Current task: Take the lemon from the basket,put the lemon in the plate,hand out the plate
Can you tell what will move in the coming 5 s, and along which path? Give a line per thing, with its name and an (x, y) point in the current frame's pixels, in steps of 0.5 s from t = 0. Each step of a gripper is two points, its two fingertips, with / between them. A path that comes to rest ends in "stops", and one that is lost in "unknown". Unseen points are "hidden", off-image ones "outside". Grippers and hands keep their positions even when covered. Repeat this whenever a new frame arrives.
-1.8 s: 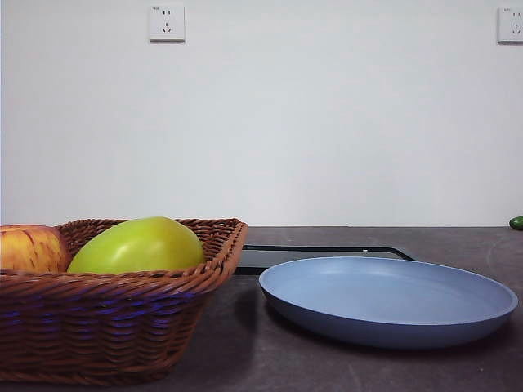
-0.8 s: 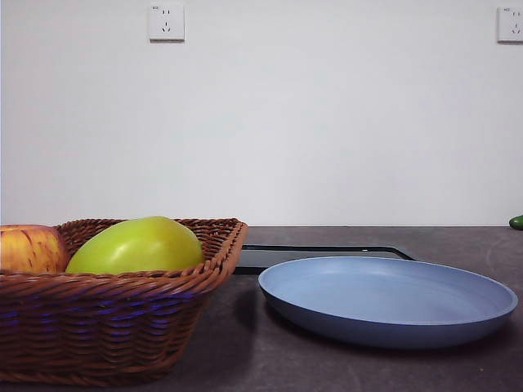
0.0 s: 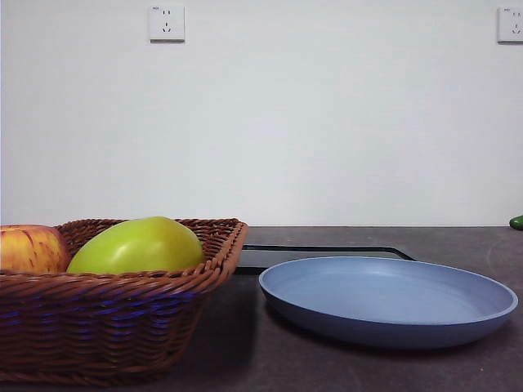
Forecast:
blue plate: (388, 302) (388, 302) (388, 302) (388, 302) (388, 302) (386, 279) (390, 194) (394, 124) (396, 125) (395, 151) (385, 188)
yellow lemon: hidden hidden hidden hidden hidden hidden hidden hidden hidden (188, 167) (326, 99)
left gripper: outside outside (50, 42)/(79, 11) (47, 60)/(86, 13) (49, 62)/(90, 11) (54, 61)/(95, 8) (75, 147)/(128, 109) (94, 238)/(160, 216) (101, 253)/(174, 241) (160, 175)/(224, 161) (294, 116)/(369, 89)
right gripper: outside outside outside (498, 219)/(521, 235) (466, 272)/(505, 290) (468, 268)/(485, 281) (480, 188)/(490, 200) (489, 122)/(498, 135) (494, 123)/(503, 135) (494, 149)/(503, 160) (486, 185)/(496, 196)

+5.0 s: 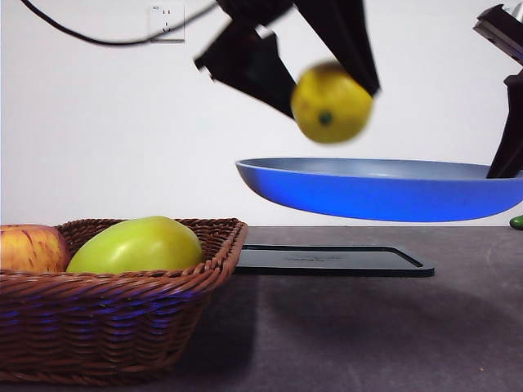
blue plate: (384, 188) (375, 189) (367, 178) (371, 182) (342, 193) (330, 228) (331, 247) stops
yellow lemon: (332, 103) (334, 134) (340, 142) (433, 150) (393, 171) (364, 213) (365, 235) stops
left gripper: (299, 119)/(376, 92) (301, 150)/(381, 128) (301, 158)/(386, 137) outside outside outside outside outside outside (72, 64)/(75, 59) (60, 73)/(63, 65)
right gripper: (485, 185)/(495, 195) (476, 185)/(486, 195) (472, 176)/(482, 187) (483, 176)/(492, 186) (425, 188)/(431, 195) (396, 224)/(401, 229) (392, 232)/(411, 248) (392, 107)/(410, 121) (432, 37)/(441, 45) (469, 55)/(472, 59) (472, 124)/(476, 132)

